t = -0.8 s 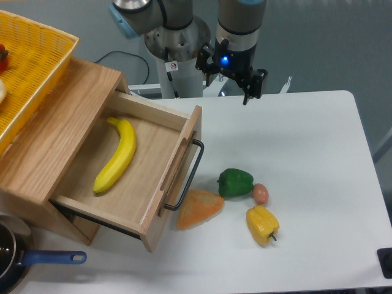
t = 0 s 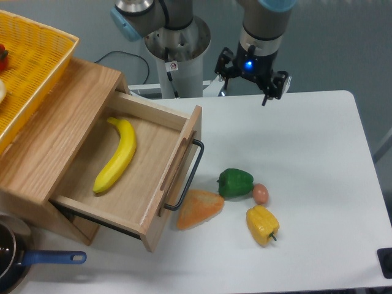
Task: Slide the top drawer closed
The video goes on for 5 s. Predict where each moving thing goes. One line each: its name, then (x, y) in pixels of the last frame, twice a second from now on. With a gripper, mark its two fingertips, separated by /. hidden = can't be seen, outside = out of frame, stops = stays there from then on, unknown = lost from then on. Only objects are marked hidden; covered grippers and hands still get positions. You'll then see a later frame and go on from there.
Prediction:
wooden drawer with black handle: (130, 168) (130, 168) (130, 168) (130, 168) (130, 168) (130, 168) (129, 168) (127, 167) (124, 166) (118, 164) (111, 161)
yellow banana: (120, 156) (120, 156) (120, 156) (120, 156) (120, 156) (120, 156) (119, 156) (117, 155) (115, 154) (109, 152) (102, 150)
gripper: (259, 101)/(224, 86) (282, 106)/(246, 94) (289, 122)/(252, 113) (281, 147)/(243, 142) (266, 163)/(227, 160) (251, 168)/(212, 165) (246, 169)/(207, 165) (245, 168)/(206, 164) (237, 169)/(198, 165) (232, 168)/(193, 164) (220, 169)/(181, 165)

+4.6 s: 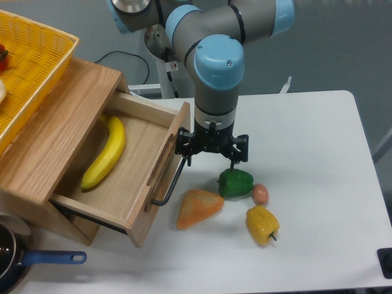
wooden drawer with black handle: (118, 164) (110, 161) (103, 158) (95, 156) (86, 152) (77, 148) (68, 146) (62, 143) (56, 141) (53, 140) (52, 140)
yellow banana: (108, 152) (102, 150) (95, 147) (88, 145) (81, 142) hidden hidden hidden hidden hidden hidden
gripper: (232, 168)/(193, 164) (220, 168)/(181, 164) (211, 163)/(172, 159) (206, 163)/(167, 159) (196, 164)/(157, 160) (183, 164)/(144, 159) (174, 163)/(135, 157) (167, 161)/(128, 155) (163, 161)/(124, 155) (157, 158)/(118, 152) (165, 159)/(126, 153)

